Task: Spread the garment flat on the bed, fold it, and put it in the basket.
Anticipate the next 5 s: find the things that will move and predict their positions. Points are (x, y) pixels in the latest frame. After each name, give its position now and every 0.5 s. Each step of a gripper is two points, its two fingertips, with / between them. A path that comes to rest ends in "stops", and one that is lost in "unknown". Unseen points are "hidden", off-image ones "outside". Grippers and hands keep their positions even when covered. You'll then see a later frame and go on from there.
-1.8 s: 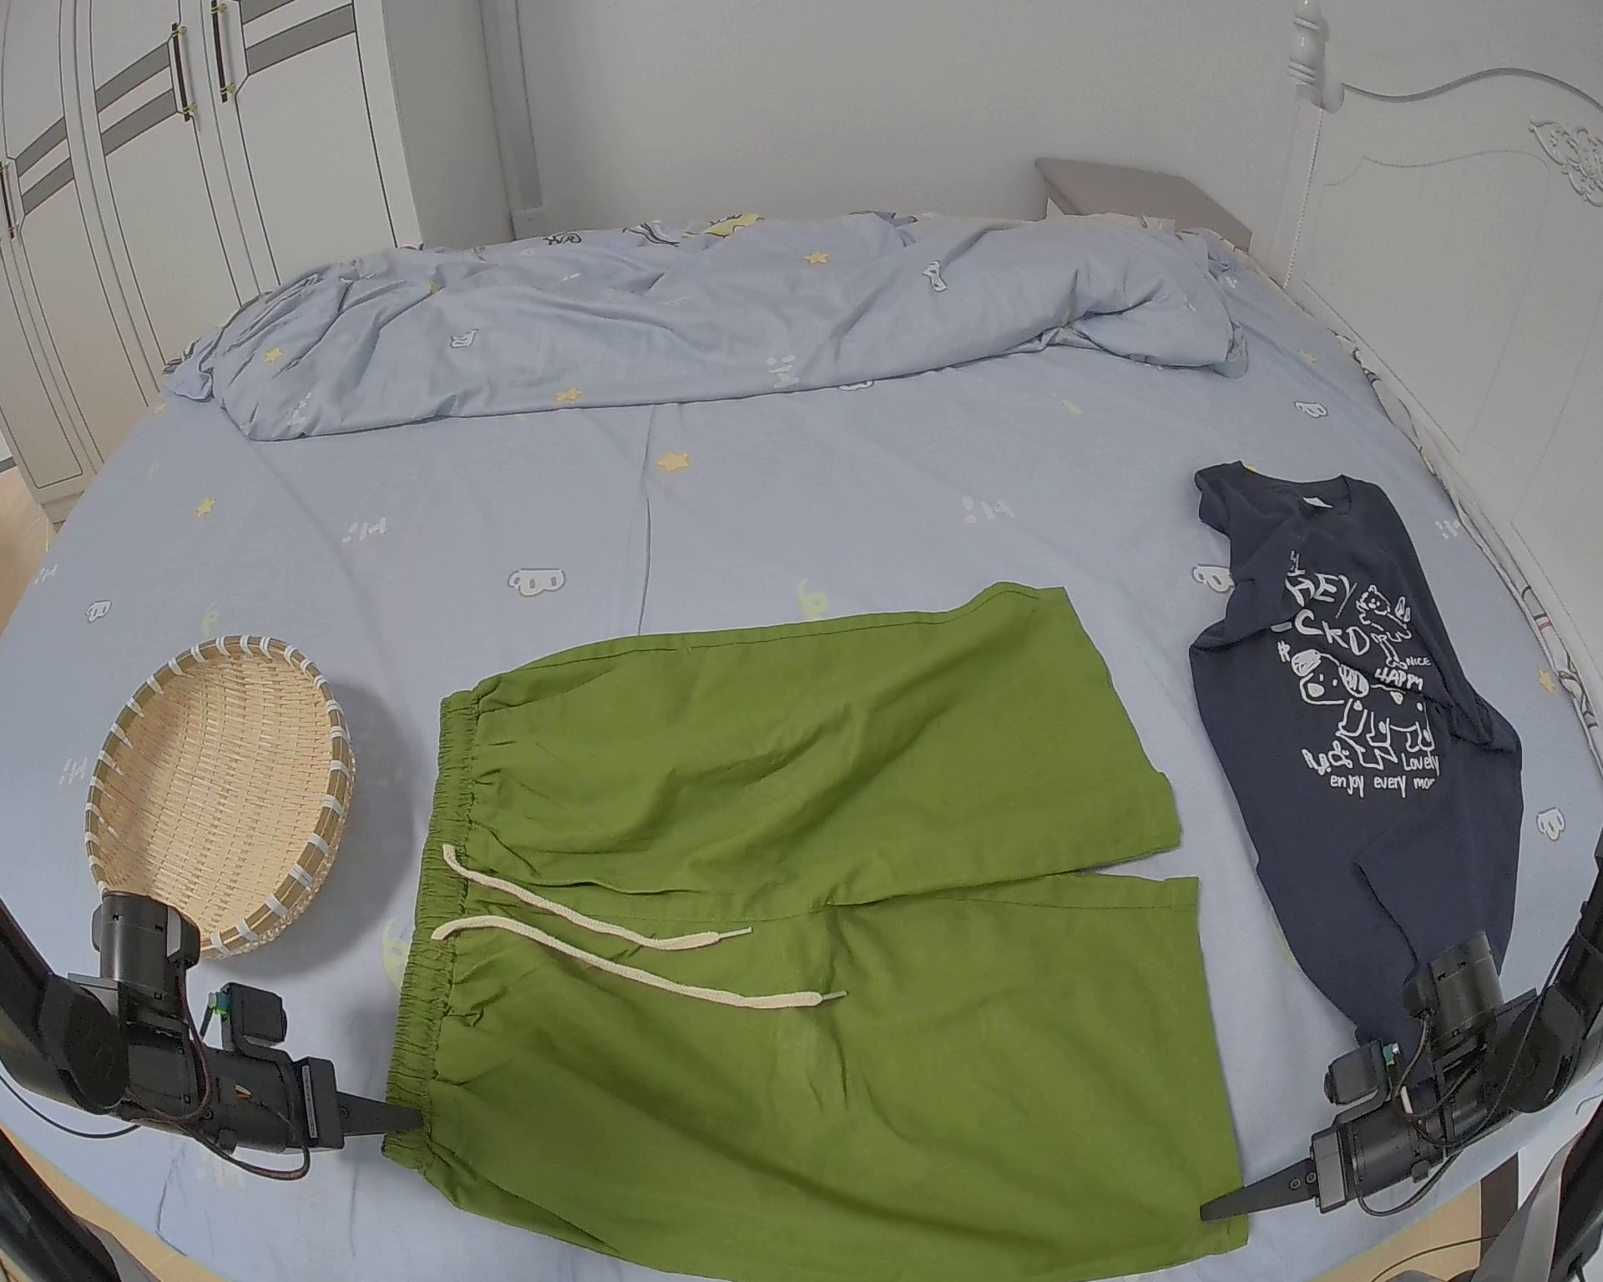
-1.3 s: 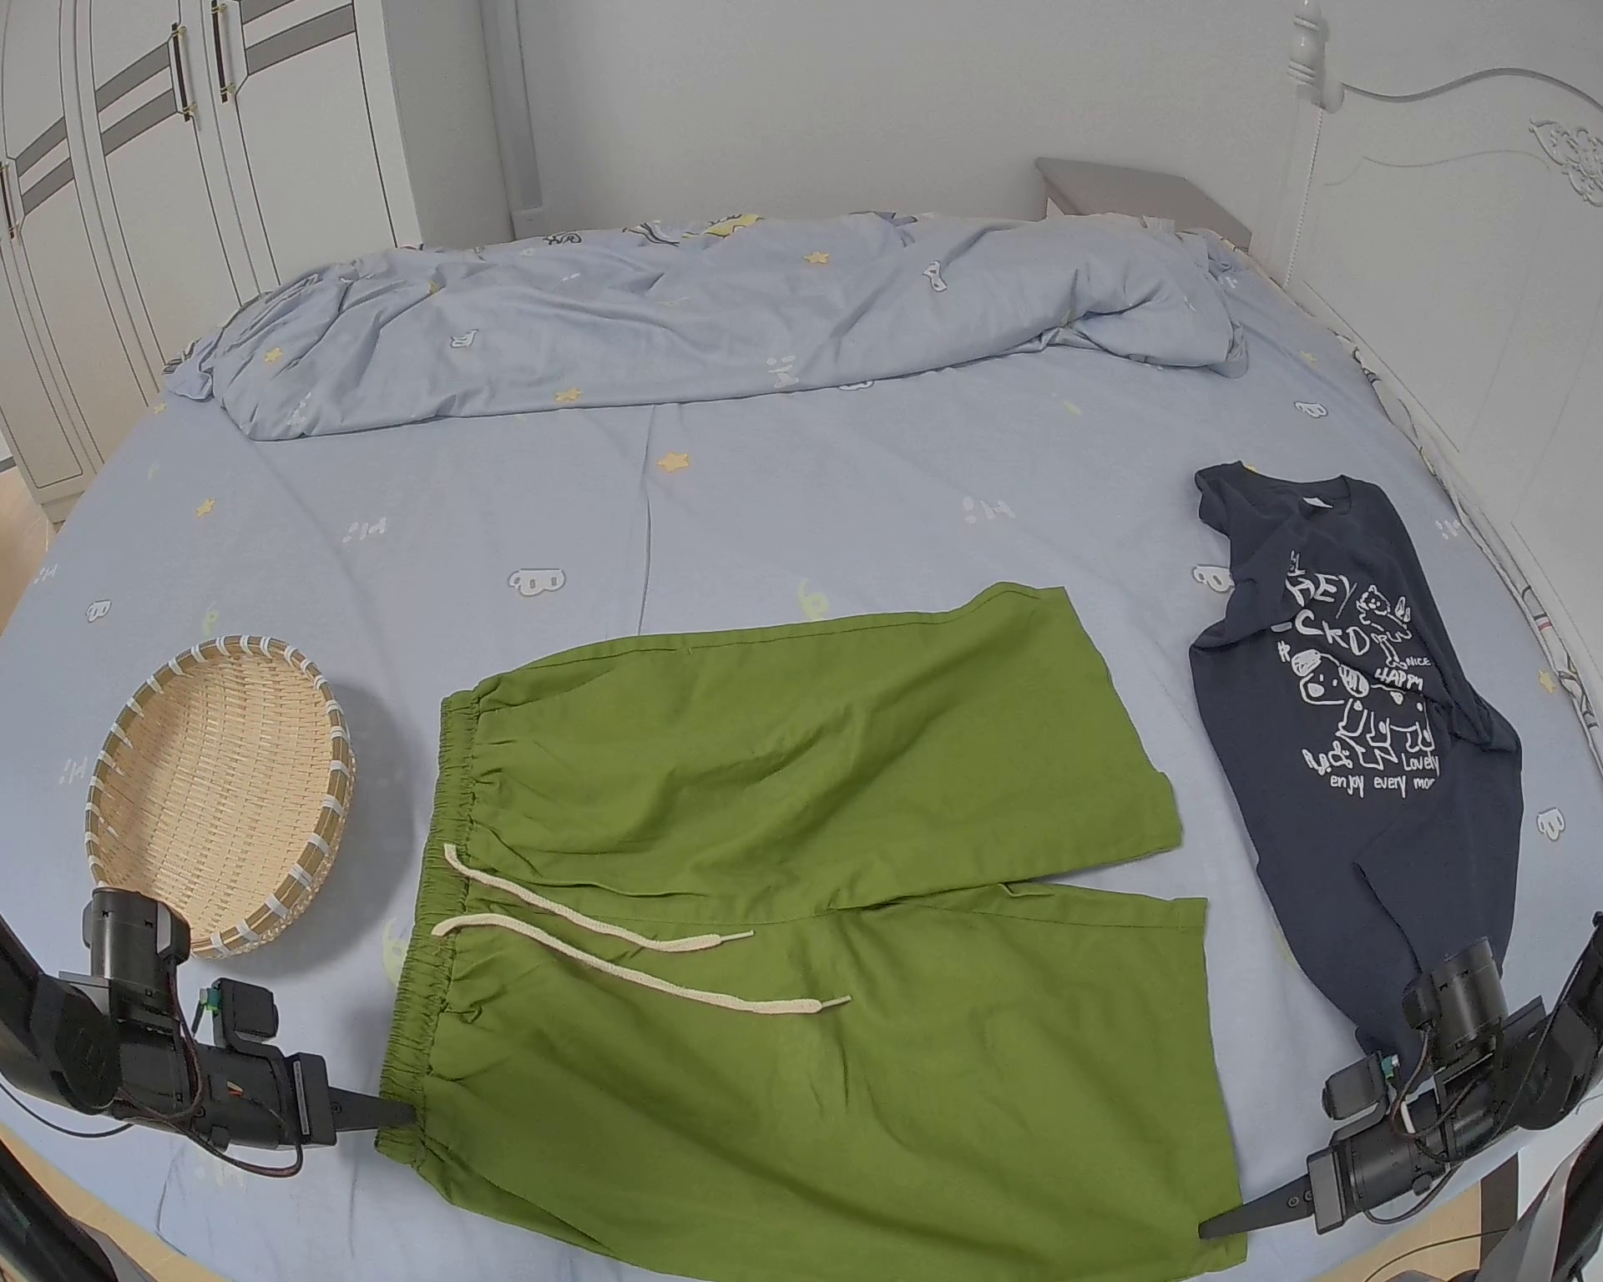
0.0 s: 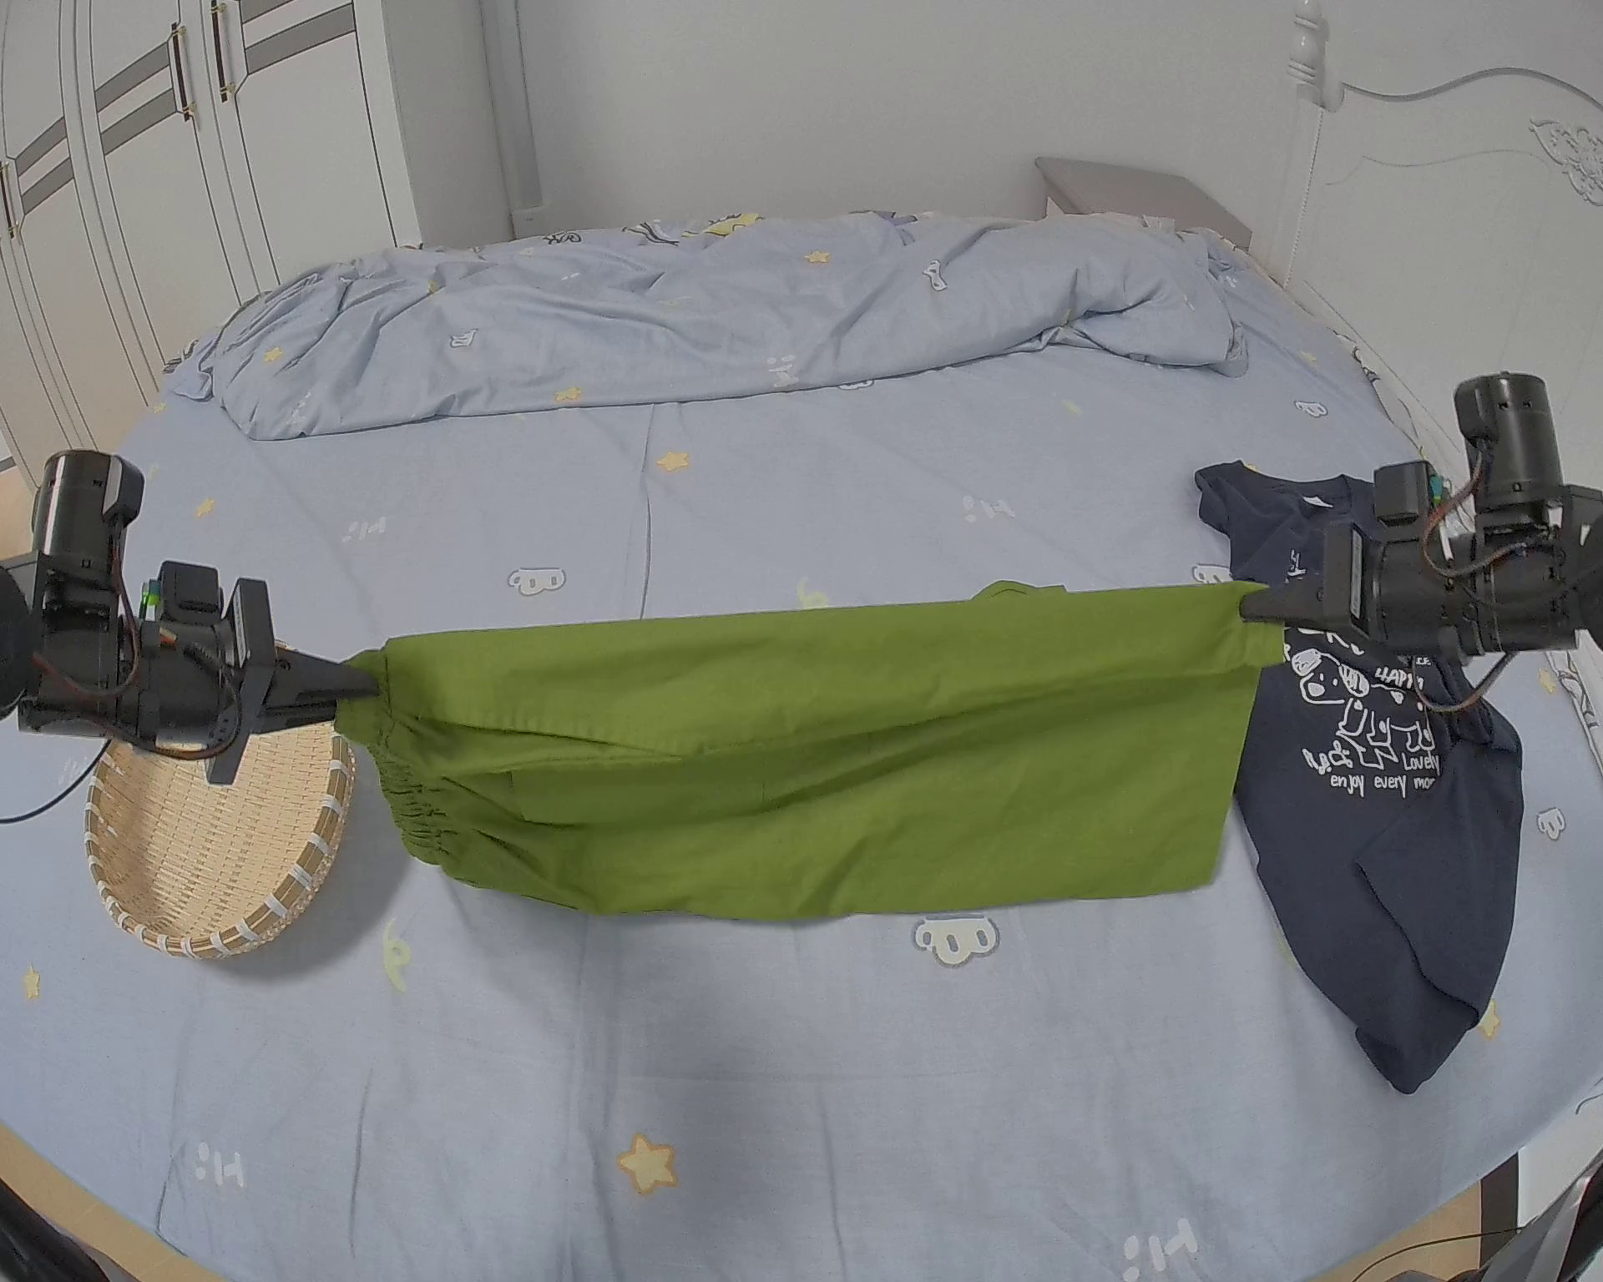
green shorts: (814, 756) (814, 749) (814, 743) (814, 736) (812, 743) (810, 748) (807, 744) (802, 736) stops
robot's left gripper: (367, 690)/(373, 680) (403, 614)/(409, 605) (411, 628)/(416, 619) (427, 666)/(433, 658) (438, 672)/(444, 664) (444, 671)/(450, 663) (434, 698)/(496, 616) (482, 660)/(547, 571) (480, 593)/(531, 493) (462, 590)/(511, 490) (427, 685)/(487, 623)
robot's right gripper: (1245, 605)/(1250, 608) (1156, 496)/(1162, 499) (1130, 510)/(1137, 513) (1119, 546)/(1125, 548) (1106, 571)/(1112, 572) (1101, 583)/(1107, 585) (1044, 589)/(1137, 610) (1052, 595)/(1146, 617) (1072, 620)/(1165, 655) (1107, 615)/(1196, 657) (1137, 623)/(1214, 671)

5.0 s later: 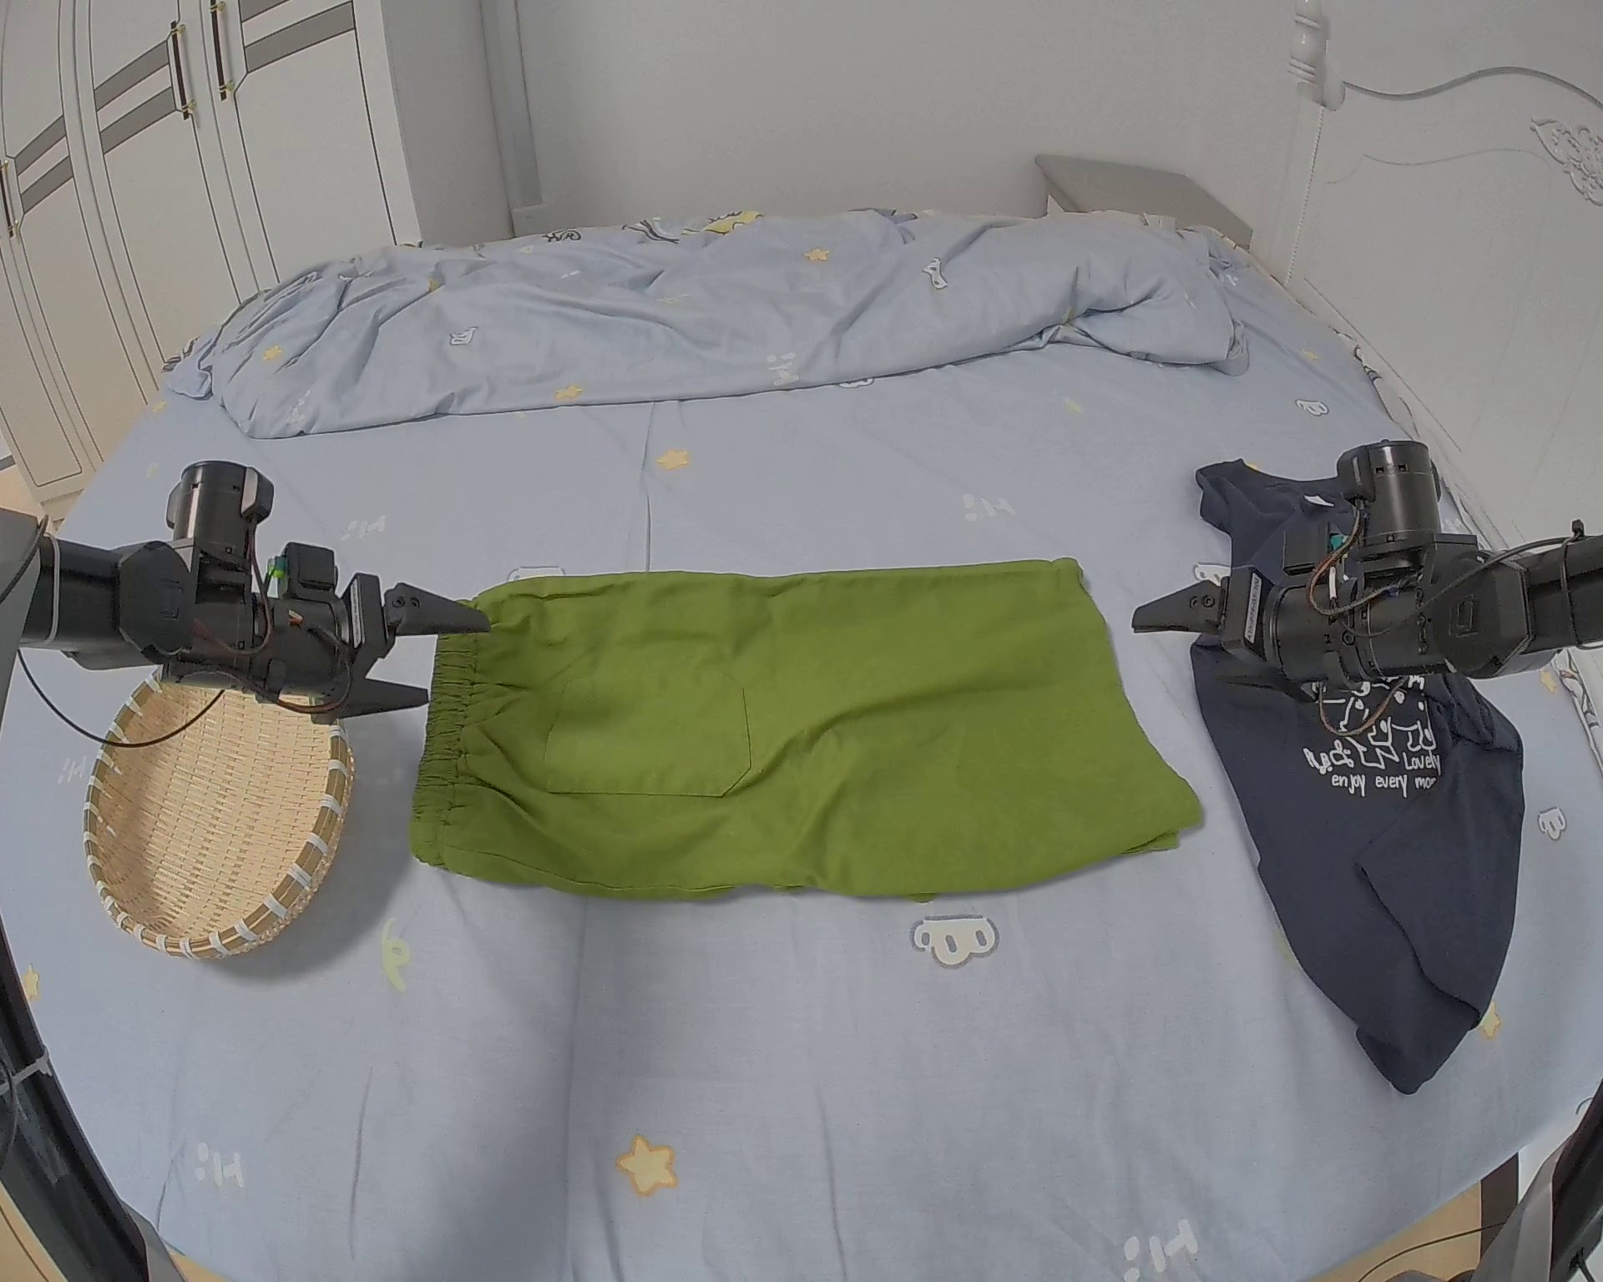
robot's left gripper: (427, 685)/(487, 623) (431, 722)/(505, 674) (436, 747)/(518, 714) (454, 760)/(527, 712) (452, 762)/(518, 707) (480, 761)/(520, 725) (488, 731)/(498, 723) (485, 722)/(495, 714) stops
robot's right gripper: (1137, 623)/(1214, 671) (1132, 639)/(1208, 687) (1122, 649)/(1199, 695) (1121, 651)/(1198, 697) (1123, 649)/(1199, 696) (1132, 645)/(1208, 693) (1128, 695)/(1204, 737) (1101, 747)/(1163, 794) (1094, 768)/(1152, 816) (1125, 796)/(1131, 800) (1145, 782)/(1150, 787)

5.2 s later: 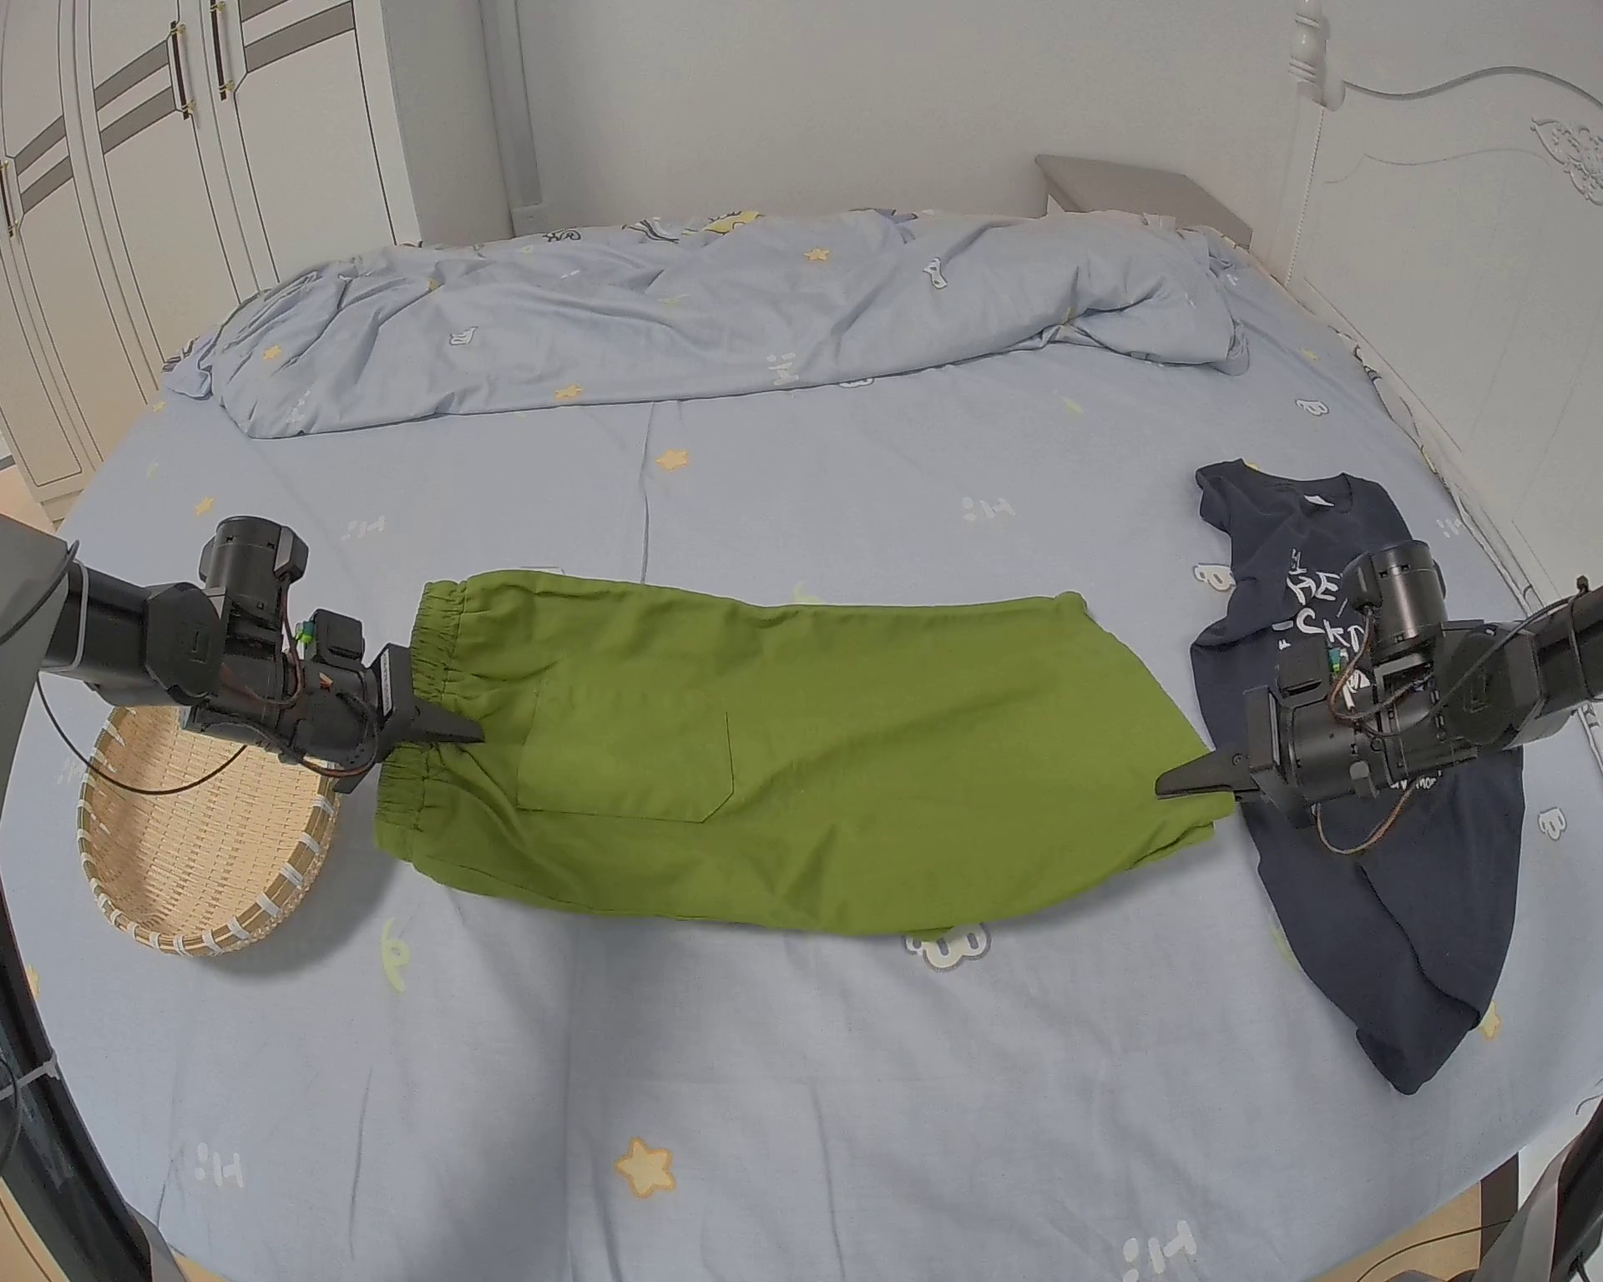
green shorts: (779, 754) (779, 926) (786, 1037) (773, 1042) (683, 1023) (674, 1006) (681, 994) (780, 1021) (824, 1046) (840, 1059) (844, 1062)
robot's left gripper: (467, 738)/(477, 729) (431, 918)/(441, 910) (421, 1021)/(432, 1016) (408, 1010)/(419, 1005) (305, 952)/(316, 947) (290, 909)/(302, 900) (446, 879)/(468, 869) (719, 900)/(749, 890) (807, 975)/(850, 964) (836, 972)/(1022, 895) (651, 968)/(796, 906)
robot's right gripper: (1163, 786)/(1168, 790) (1204, 959)/(1209, 962) (1231, 1124)/(1236, 1124) (1203, 1099)/(1261, 1112) (1214, 862)/(1268, 915) (1226, 839)/(1279, 897) (1234, 834)/(1286, 892) (1238, 832)/(1288, 890) (1238, 835)/(1288, 893) (1238, 836)/(1288, 893) (1216, 849)/(1266, 898)

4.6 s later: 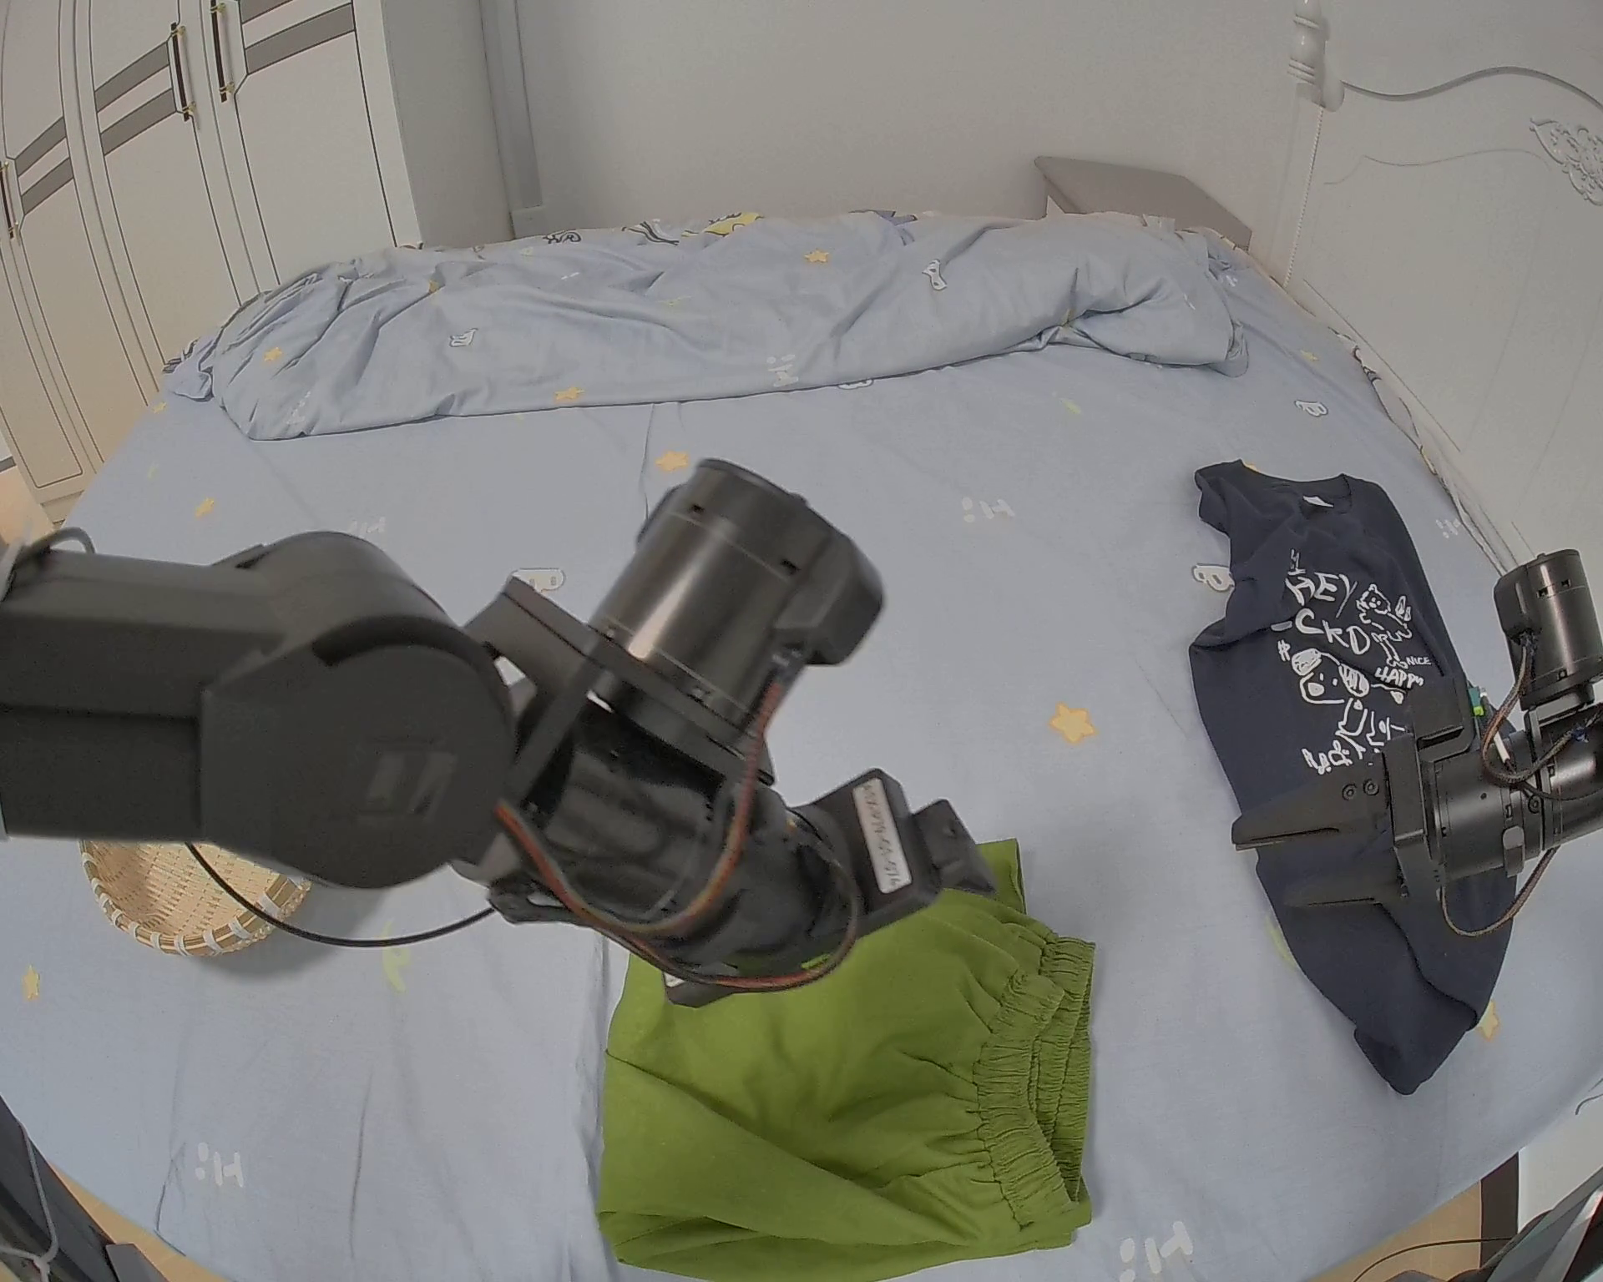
green shorts: (844, 1062) (844, 1062) (844, 1062) (846, 1058) (849, 1052) (836, 1042) (761, 1019) (686, 996) (660, 996) (669, 1011) (639, 960)
woven basket: (213, 794) (213, 794) (213, 794) (213, 794) (213, 794) (213, 794) (214, 796) (215, 798) (255, 812) (344, 820) (387, 831)
robot's left gripper: (806, 962)/(986, 878) (624, 983)/(749, 935) (613, 1047)/(719, 1018) (679, 1081)/(791, 1063) (722, 1079)/(818, 1058) (725, 1049)/(737, 1046) (600, 1003)/(613, 1000) (576, 950)/(589, 946) (587, 963)/(600, 959) (592, 988)/(605, 986) (571, 955)/(587, 960)
robot's right gripper: (1237, 838)/(1288, 895) (1203, 846)/(1253, 890) (1199, 866)/(1248, 898) (1197, 873)/(1246, 903) (1195, 874)/(1244, 904) (1196, 876)/(1246, 906) (1207, 877)/(1254, 905) (1214, 877)/(1259, 905) stops

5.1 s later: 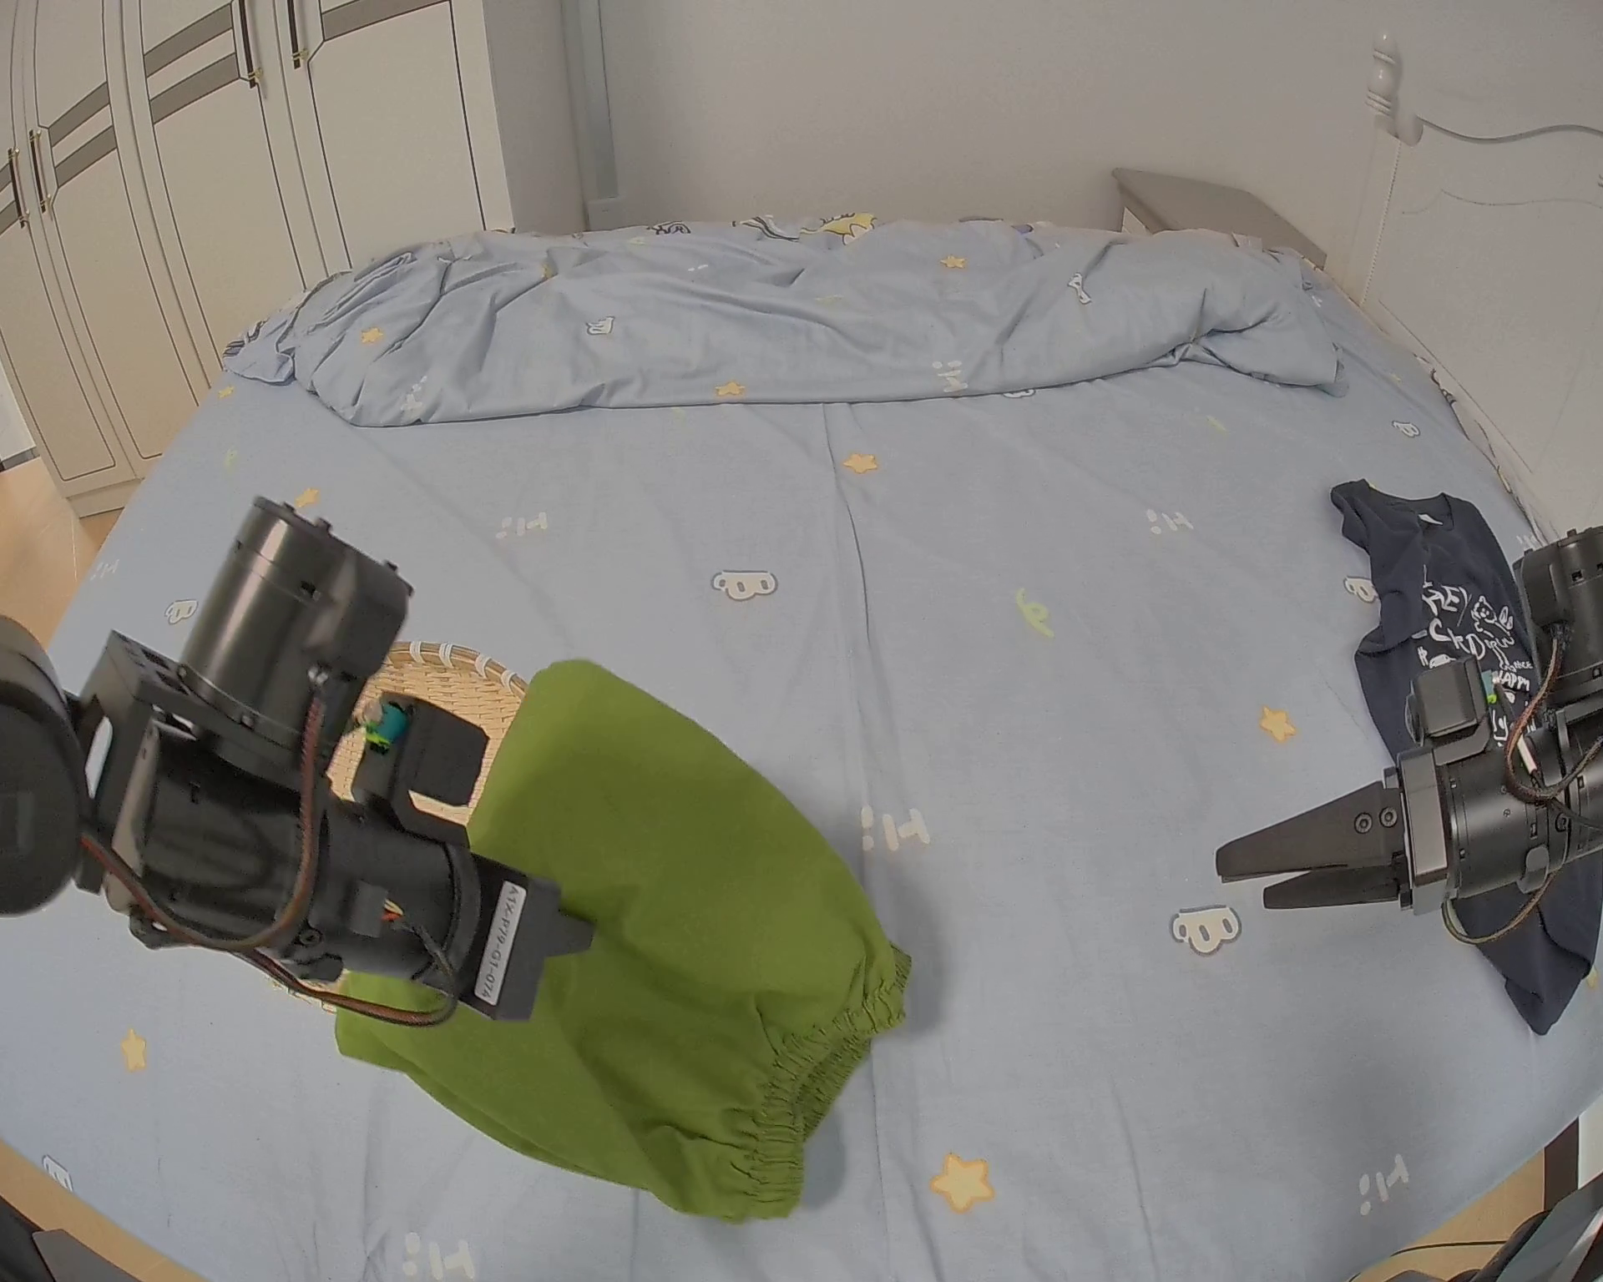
green shorts: (631, 947) (551, 838) (472, 730) (421, 689) (411, 745) (393, 778) (392, 791) stops
robot's left gripper: (573, 922)/(588, 928) (492, 804)/(507, 811) (372, 630)/(385, 633) (338, 581)/(348, 580) (305, 690)/(314, 686) (293, 797)/(303, 794) (291, 819)/(334, 810) (190, 737)/(295, 710) (58, 794)/(160, 787) (79, 1073)/(184, 1137) (98, 1121)/(204, 1183)
robot's right gripper: (1222, 867)/(1267, 897) (1223, 862)/(1272, 892) (1222, 861)/(1274, 890) (1223, 860)/(1276, 889) (1222, 867)/(1273, 892) (1204, 898)/(1264, 910) (1205, 902)/(1265, 911) (1236, 875)/(1289, 885) (1433, 917)/(1438, 878) (1529, 1161)/(1539, 1044) (1438, 1191)/(1499, 1092)

